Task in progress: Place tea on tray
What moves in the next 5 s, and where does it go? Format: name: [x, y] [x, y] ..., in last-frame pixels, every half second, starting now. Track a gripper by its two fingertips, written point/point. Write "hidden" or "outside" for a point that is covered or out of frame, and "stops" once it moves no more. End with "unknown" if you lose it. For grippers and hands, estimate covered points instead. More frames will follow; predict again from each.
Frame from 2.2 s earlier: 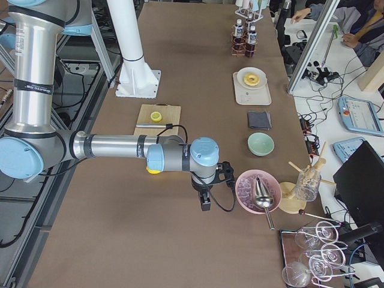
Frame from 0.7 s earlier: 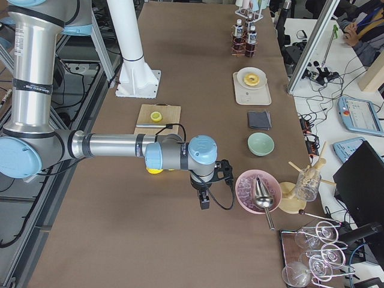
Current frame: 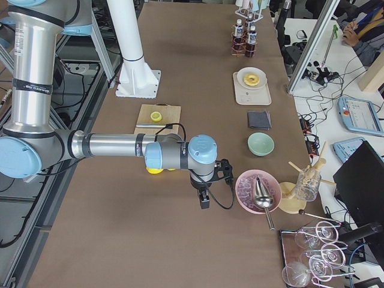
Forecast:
robot's left gripper: outside outside outside outside outside outside outside outside outside outside outside/[224, 2]

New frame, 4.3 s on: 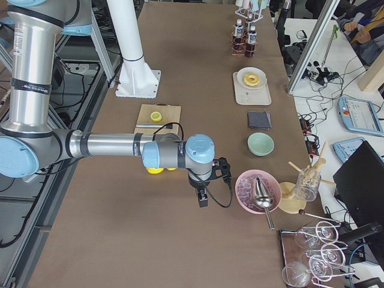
tea bottle with white cap: [238, 36] [238, 36] [238, 36] [238, 36] [238, 36] [238, 36] [238, 36] [239, 35] [239, 33] [239, 29] [239, 23]
robot's left gripper: outside outside [231, 4]/[230, 10] [236, 12]/[235, 18] [237, 15]/[236, 22] [238, 18]/[237, 24] [238, 20]/[237, 25] [238, 22]/[237, 24] [239, 21]/[238, 23] [240, 15]/[240, 17] [240, 8]/[240, 11]
robot's right gripper: [197, 182]/[202, 203] [197, 182]/[202, 203] [197, 182]/[202, 203] [197, 183]/[202, 203] [198, 184]/[203, 205] [198, 184]/[203, 205] [198, 184]/[203, 205] [197, 185]/[202, 206] [196, 187]/[201, 207] [197, 190]/[202, 210] [197, 190]/[202, 211]

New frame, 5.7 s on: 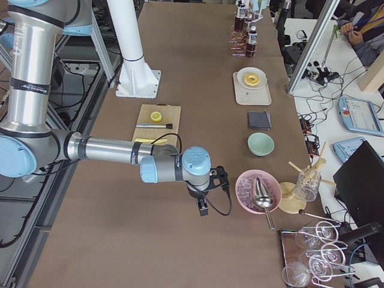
tea bottle with white cap: [240, 17] [234, 27] [220, 45] [206, 64] [200, 70] [198, 72] [198, 72] [197, 72] hidden hidden hidden
robot's left gripper: outside/[240, 1] [236, 8]/[236, 10] [221, 32]/[221, 34] [204, 51]/[205, 54] [199, 57]/[199, 60] [198, 58]/[198, 61] [198, 58]/[198, 61] [197, 55]/[198, 62] [202, 47]/[202, 55] [213, 31]/[212, 39] [221, 21]/[219, 28]
robot's right gripper: [197, 191]/[202, 211] [197, 191]/[203, 211] [198, 190]/[203, 210] [198, 188]/[205, 208] [197, 188]/[204, 208] [196, 189]/[203, 209] [197, 188]/[203, 208] [199, 184]/[206, 204] [206, 162]/[214, 180] [210, 116]/[214, 132] [202, 79]/[203, 95]

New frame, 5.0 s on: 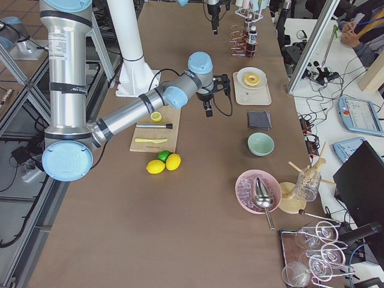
tea bottle with white cap: hidden hidden hidden [197, 72] [197, 72] [197, 72] [197, 72] [209, 74] [226, 76] [243, 79] [250, 83]
robot's left gripper: [221, 21]/[219, 29] [224, 15]/[221, 22] [224, 11]/[221, 18] [222, 12]/[218, 19] [221, 13]/[218, 20] [222, 13]/[218, 20] [222, 13]/[218, 19] [222, 12]/[219, 19] [219, 7]/[216, 14] outside/[214, 5] outside/[213, 4]
robot's right gripper: [202, 79]/[203, 95] [194, 54]/[193, 67] [190, 45]/[189, 56] [194, 50]/[194, 59] [198, 53]/[199, 61] [198, 56]/[199, 61] [199, 58]/[199, 61] [205, 54]/[205, 58] [224, 56]/[224, 59] [247, 63]/[248, 66] [258, 69]/[260, 72]

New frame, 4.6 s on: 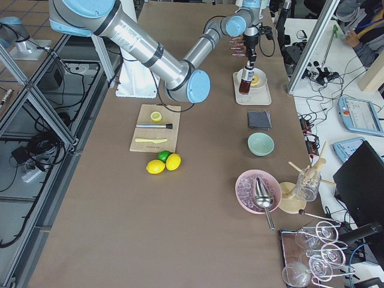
tea bottle with white cap: [246, 79] [251, 83] [256, 88] stops
robot's left gripper: outside/[214, 4] outside/[213, 4] outside/[213, 3] outside/[213, 4] outside/[214, 4] outside/[214, 4] outside outside outside stops
robot's right gripper: [250, 63]/[252, 67] [259, 70]/[260, 73] [261, 72]/[262, 75] [261, 72]/[263, 75] [262, 68]/[264, 74] [266, 64]/[271, 74] [261, 94]/[268, 108] [242, 145]/[248, 163] [218, 178]/[219, 200] [212, 183]/[213, 204] [212, 181]/[213, 203]

